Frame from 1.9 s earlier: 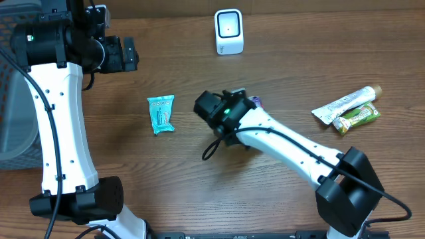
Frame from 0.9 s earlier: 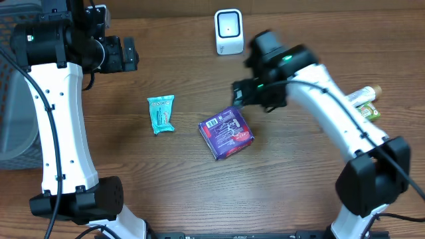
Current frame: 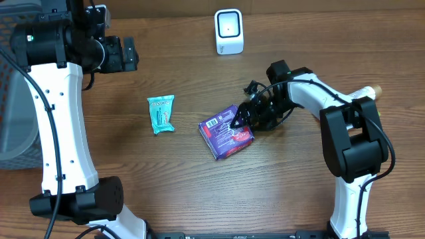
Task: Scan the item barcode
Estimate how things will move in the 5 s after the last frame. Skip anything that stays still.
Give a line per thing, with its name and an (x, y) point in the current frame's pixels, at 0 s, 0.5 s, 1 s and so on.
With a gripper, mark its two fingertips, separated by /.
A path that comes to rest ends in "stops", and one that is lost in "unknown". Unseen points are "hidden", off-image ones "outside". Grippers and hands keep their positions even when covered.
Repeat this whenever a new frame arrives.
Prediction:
purple package: (226, 133) (226, 130) (230, 99) (237, 81) (245, 68) (258, 33) (262, 3) (250, 3) (239, 8) (241, 6) (238, 13)
robot's right gripper: (232, 128)/(248, 131) (236, 129)/(240, 130) (237, 107)/(239, 108) (255, 78)/(257, 78) (257, 77)/(258, 77) (274, 45)/(276, 45) (268, 2)/(270, 1) (252, 6)/(252, 5) (245, 10)/(245, 10) (247, 7)/(247, 6) (241, 20)/(241, 20)

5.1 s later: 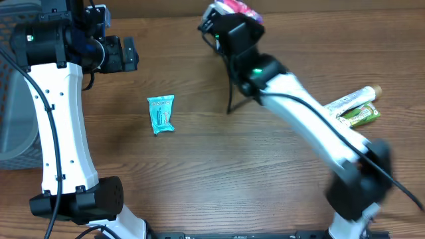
purple package: (238, 14) (284, 42) (330, 71) (334, 80) (338, 84) stops
teal wipes packet: (161, 114) (161, 114) (161, 114) (161, 114) (161, 114) (161, 114) (161, 115) (161, 115) (163, 115) (169, 113) (228, 110)
robot's right gripper: (243, 23)/(243, 22) (319, 49)/(319, 49) (340, 78)/(340, 79) (346, 83)/(348, 88) (350, 94)/(362, 110) (284, 48)/(307, 62) (184, 89)/(206, 89) (167, 118)/(178, 116) (159, 127)/(171, 124) (169, 126)/(169, 126) (233, 122)/(233, 122)

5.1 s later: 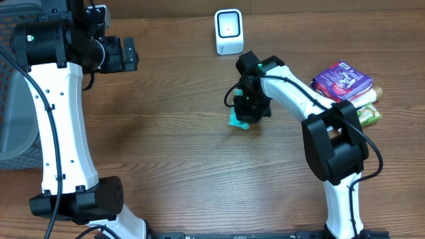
teal wipes packet: (242, 110) (236, 117) (230, 123) (229, 128) (232, 133) (230, 133) (238, 119) (240, 116) (239, 117) (234, 118) (234, 118)
robot's right gripper: (247, 124)/(248, 124) (257, 132)/(262, 129) (207, 155)/(224, 142) (223, 111)/(246, 110) (211, 134)/(229, 134) (217, 150)/(236, 147) (252, 116)/(271, 114) (259, 103)/(273, 105) (245, 129)/(255, 131) (224, 134)/(239, 135) (250, 101)/(271, 102)

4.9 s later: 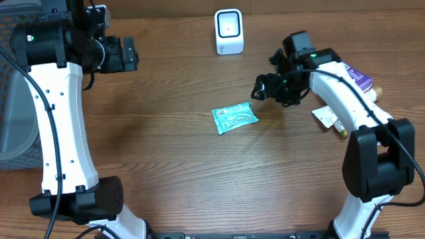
teal wipes packet: (234, 118) (233, 118) (231, 114) (232, 98) (239, 81) (255, 57) (272, 27) (245, 6) (244, 7) (240, 9) (234, 12)
robot's right gripper: (252, 97)/(274, 100) (241, 106)/(256, 108) (235, 114)/(239, 115) (236, 112)/(236, 112) (259, 66)/(259, 66) (268, 70)/(269, 70) (281, 20)/(281, 20) (252, 9)/(252, 9) (247, 8)/(247, 8) (242, 8)/(242, 8) (236, 11)/(236, 11)

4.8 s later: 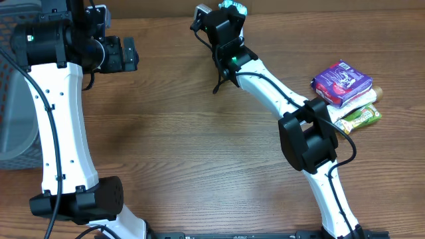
purple package: (341, 84) (341, 84) (341, 84) (341, 84) (340, 83) (336, 80) stops
teal wipes packet: (232, 12) (236, 11) (224, 23) (261, 41) (333, 68) (346, 94) (354, 109) stops
robot's right gripper: (234, 11)/(235, 11) (238, 11)/(238, 11) (233, 32)/(233, 32) (280, 21)/(280, 21) (371, 87)/(371, 87) (366, 98)/(381, 105) (357, 81)/(380, 92) (351, 106)/(385, 122) (357, 93)/(391, 109) (329, 82)/(369, 78) (312, 125)/(349, 118)

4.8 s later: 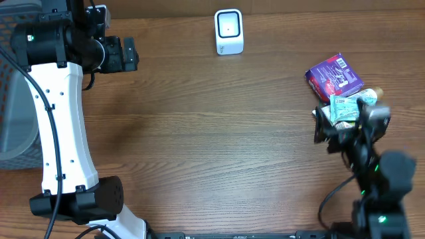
robot's left gripper: (96, 64)/(134, 59) (96, 64)/(134, 59) (96, 64)/(134, 59) (96, 64)/(134, 59) (96, 64)/(134, 59) (95, 90)/(136, 86) (96, 82)/(138, 81) (115, 115)/(154, 118) (124, 133)/(161, 138) (127, 137)/(163, 142) (127, 137)/(163, 142)
robot's right gripper: (316, 108)/(355, 101) (309, 135)/(344, 128) stops

